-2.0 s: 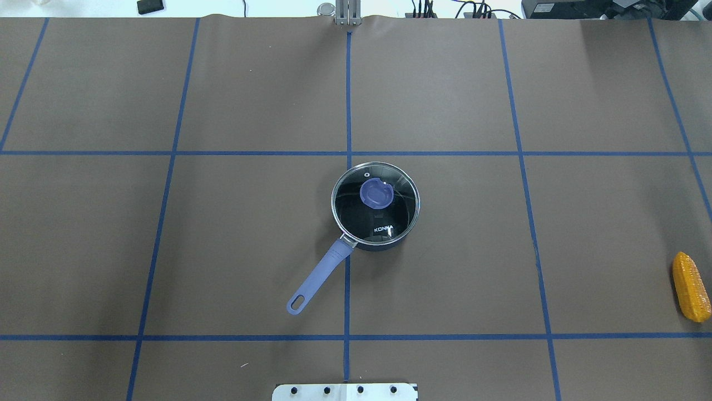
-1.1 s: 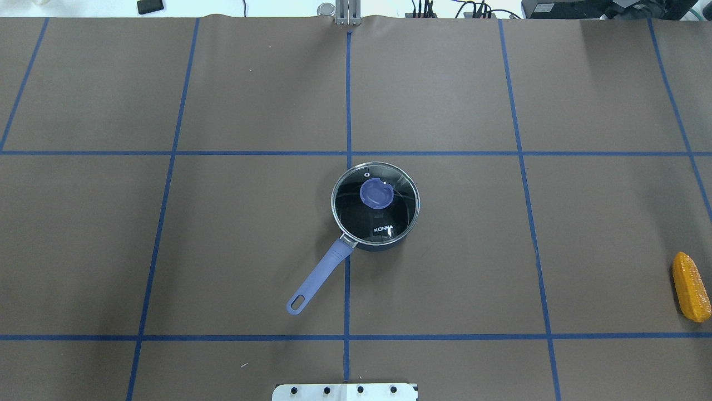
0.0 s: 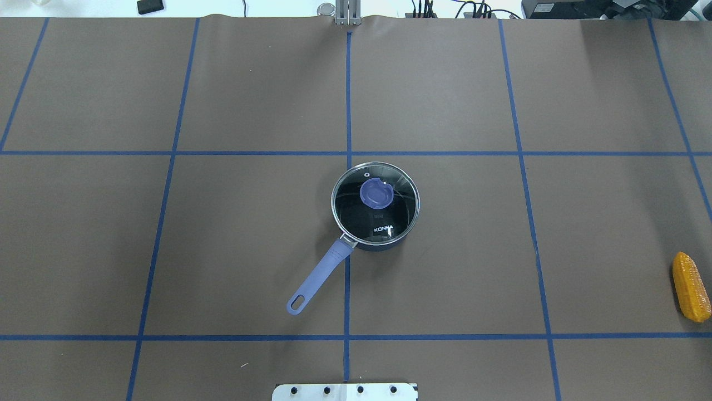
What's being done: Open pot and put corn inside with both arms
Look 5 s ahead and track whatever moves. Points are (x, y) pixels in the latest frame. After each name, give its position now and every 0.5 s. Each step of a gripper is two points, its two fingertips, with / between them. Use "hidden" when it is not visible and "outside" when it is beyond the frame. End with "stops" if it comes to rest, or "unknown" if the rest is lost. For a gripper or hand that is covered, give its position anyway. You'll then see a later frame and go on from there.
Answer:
glass lid with blue knob: (376, 203) (376, 203) (376, 203) (376, 203) (376, 203) (376, 203) (376, 203) (377, 203) (376, 200) (338, 200) (232, 205)
robot's left gripper: outside outside/(9, 72) (124, 88)/(170, 94) (247, 148)/(295, 148) (331, 181)/(380, 180) (355, 195)/(402, 194) (358, 196)/(404, 195) (359, 194)/(398, 193) (365, 192)/(398, 191) (320, 187)/(355, 190) (205, 183)/(237, 195)

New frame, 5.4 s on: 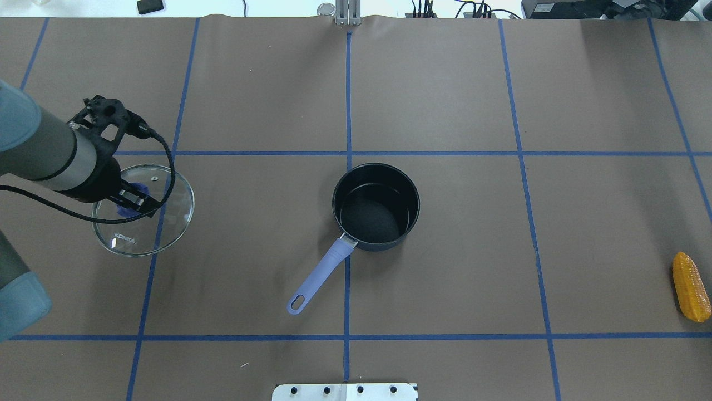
glass lid with blue knob: (144, 209) (136, 210) (129, 210) stops
robot's left gripper: (126, 192)/(156, 208) (112, 203)/(138, 217) (115, 204)/(138, 217) (106, 195)/(128, 208) (101, 190)/(129, 207) (44, 145)/(79, 162) outside outside stops
robot's right gripper: outside outside outside outside outside outside (696, 149)/outside (675, 206)/outside (682, 258)/outside (661, 273)/(700, 271) (661, 276)/(680, 275)

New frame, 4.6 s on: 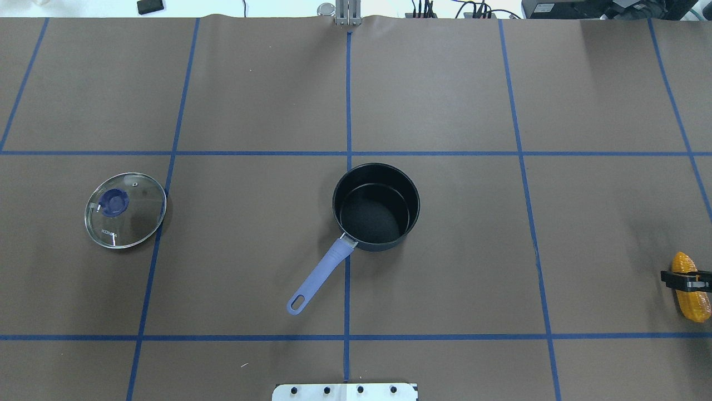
yellow corn cob: (691, 286) (679, 283) (614, 239) (505, 175) (459, 186) (413, 198) (368, 208) stops
robot's right gripper: (660, 274)/(694, 273) (657, 273)/(676, 273) (594, 229)/(611, 229) (489, 164)/(507, 166) (415, 144)/(435, 149) (355, 173)/(375, 179) (352, 177)/(384, 187) (385, 144)/(429, 154) (489, 102)/(536, 99) (622, 91)/(668, 79) outside

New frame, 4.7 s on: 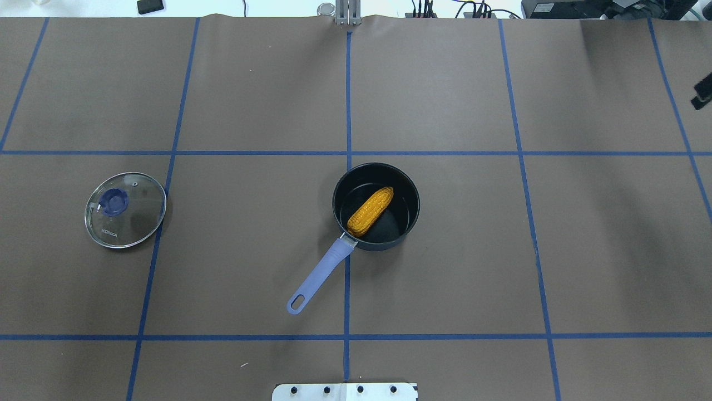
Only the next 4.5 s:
robot's right gripper: (694, 107)/outside outside outside stops

